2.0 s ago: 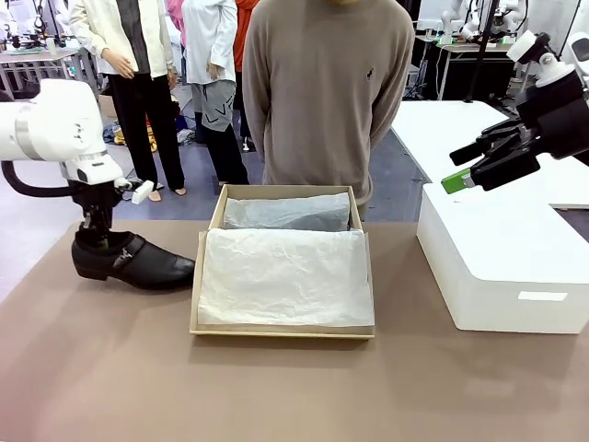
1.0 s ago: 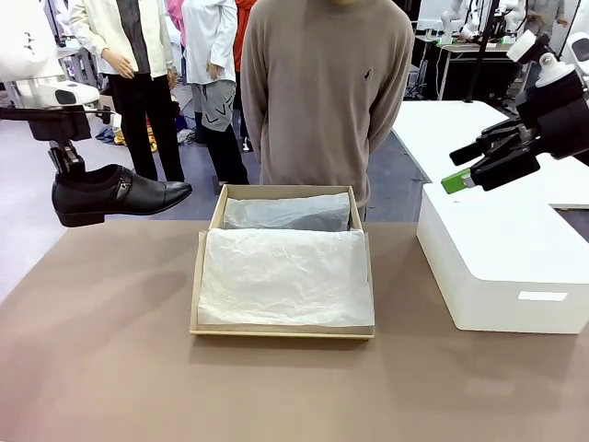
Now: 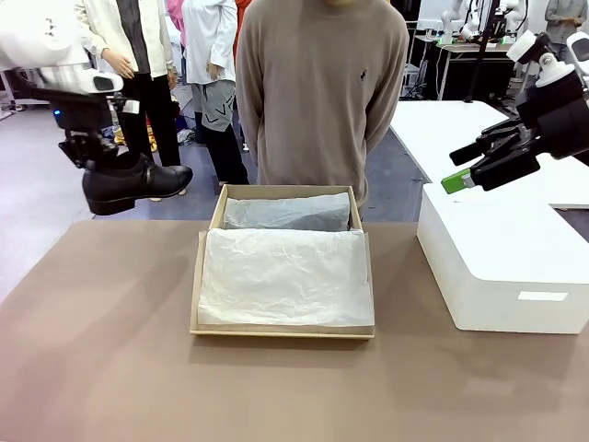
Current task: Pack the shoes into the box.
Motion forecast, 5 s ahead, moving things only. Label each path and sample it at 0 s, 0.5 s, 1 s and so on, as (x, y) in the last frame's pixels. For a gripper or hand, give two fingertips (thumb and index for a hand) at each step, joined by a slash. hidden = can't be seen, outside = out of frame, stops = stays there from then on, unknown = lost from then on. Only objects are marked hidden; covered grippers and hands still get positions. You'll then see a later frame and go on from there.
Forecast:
black leather shoe: (133, 182) (162, 169) (168, 168) (178, 165) (194, 164) (214, 159) (225, 159) (233, 161) (244, 165) (268, 176) (279, 183)
robot's left gripper: (103, 189)/(101, 189) (141, 173)/(139, 173) (146, 174)/(144, 174) (157, 171)/(155, 171) (184, 169)/(182, 169) (214, 167)/(212, 167) (234, 166)/(232, 167) (235, 169)/(233, 169) (264, 175)/(263, 176) (296, 187)/(296, 188) (309, 192)/(308, 193)

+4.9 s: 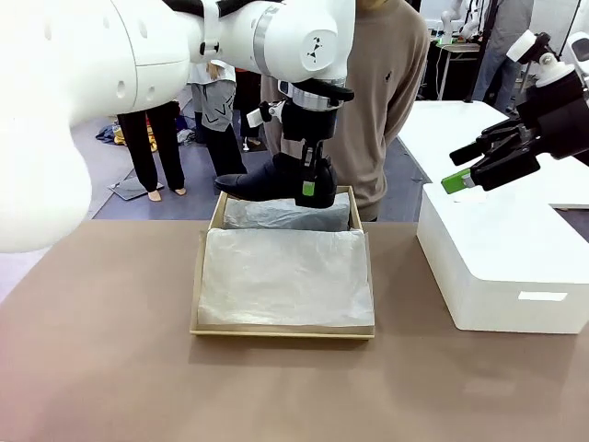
black leather shoe: (279, 182) (279, 183) (291, 192) (292, 198) (293, 203) (294, 209) (294, 219) (294, 229) (294, 235) stops
white tissue paper: (285, 277) (285, 277) (285, 277) (285, 277) (285, 277) (285, 276) (285, 271) (285, 266) stops
robot's left gripper: (309, 192)/(309, 193) (308, 193)/(308, 194) (321, 201)/(321, 202) (329, 206)/(328, 207) (328, 211)/(328, 212) (327, 217)/(327, 218) (326, 226)/(326, 226) (327, 221)/(326, 228) (325, 190)/(325, 207) stops

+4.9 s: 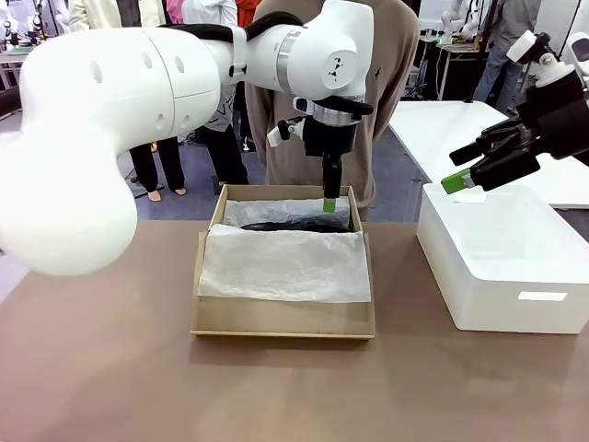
white tissue paper: (285, 263) (285, 263) (285, 263) (285, 263) (285, 263) (285, 264) (285, 266) (285, 265) (285, 264) (288, 251) (289, 209)
hand on the left: outside outside outside (273, 189)/(267, 199) (268, 206)/(267, 217) (263, 221)/(267, 232) (257, 223)/(259, 235) (262, 211)/(258, 222) (277, 266)/(283, 282) (298, 242)/(298, 262) (298, 183)/(298, 193)
hand on the right: outside outside outside (371, 213)/(379, 221) (338, 217)/(344, 225) (310, 219)/(315, 228) (310, 223)/(311, 233) (313, 227)/(316, 237) (323, 176)/(326, 189) (346, 158)/(349, 166) (331, 164)/(330, 173)
robot's left gripper: (329, 189)/(328, 209) (328, 182)/(321, 201) (287, 155)/(257, 167) (245, 154)/(200, 160) (242, 157)/(198, 163) (243, 157)/(198, 162) (212, 154)/(176, 152) (163, 162)/(152, 160) (139, 163)/(140, 161) (147, 158)/(147, 158) (148, 161)/(148, 161)

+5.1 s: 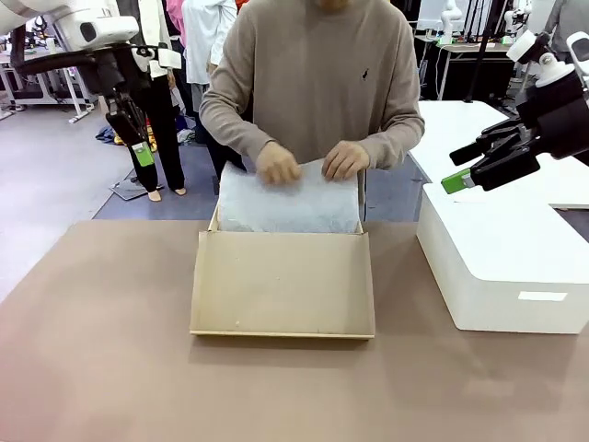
white tissue paper: (289, 199) (288, 209) (287, 218) stops
hand on the left: (296, 170)/(297, 179) (287, 184)/(283, 192) (278, 198)/(270, 205) (291, 85)/(287, 106) (265, 187)/(260, 195) (268, 189)/(262, 197) outside outside outside outside outside
hand on the right: (326, 166)/(324, 175) (312, 173)/(315, 188) (299, 180)/(306, 202) (365, 128)/(374, 137) (387, 216)/(391, 224) (371, 216)/(373, 222) outside outside outside outside outside
robot's left gripper: (150, 164)/(150, 164) (132, 178)/(132, 178) (131, 183)/(131, 183) (132, 183)/(132, 183) (133, 184)/(133, 184) (136, 185)/(136, 185) (155, 211)/(155, 211) (171, 232)/(171, 232) (171, 233)/(171, 233) (172, 242)/(172, 242) (174, 251)/(174, 251)

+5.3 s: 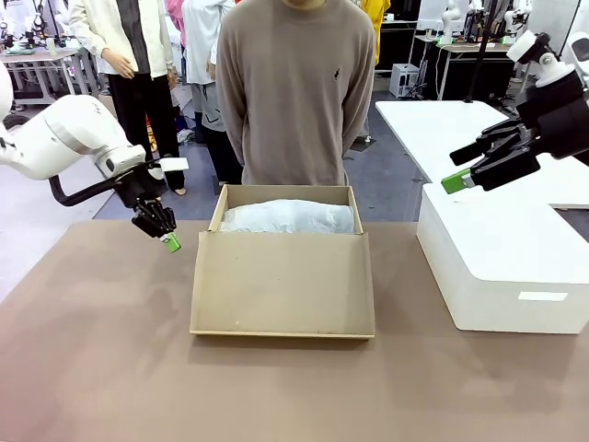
cardboard shoebox lid: (283, 285) (283, 285) (283, 285) (283, 285) (283, 285) (284, 285) (285, 285) (287, 274) (289, 263) (291, 236) (289, 186)
robot's left gripper: (177, 249)/(177, 249) (190, 255)/(190, 255) (195, 264)/(195, 264) (202, 267)/(202, 267) (208, 274)/(208, 274) (211, 280)/(211, 280) (212, 282)/(212, 282) (214, 275)/(214, 275) (216, 261)/(216, 261) (217, 244)/(217, 244) (215, 217)/(215, 217)

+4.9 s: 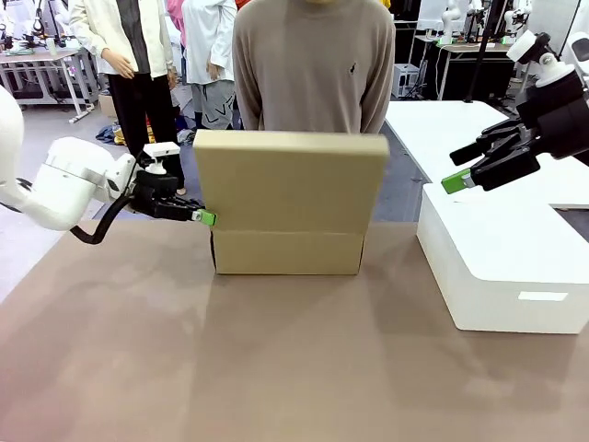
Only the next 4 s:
cardboard shoebox lid: (290, 180) (287, 206) stops
robot's left gripper: (216, 222)/(216, 222) (218, 204)/(218, 204) (216, 200)/(216, 200) (217, 202)/(217, 202) (217, 201)/(217, 201) (203, 180)/(203, 180) (200, 173)/(198, 164) (183, 169)/(177, 158) (173, 184)/(165, 169)
robot's right gripper: (453, 161)/(446, 186) (453, 161)/(446, 187) (453, 161)/(446, 186) (453, 161)/(446, 186) (453, 161)/(446, 186) (453, 161)/(445, 187) (416, 159)/(410, 176) (367, 168)/(366, 171) (347, 172)/(347, 172)

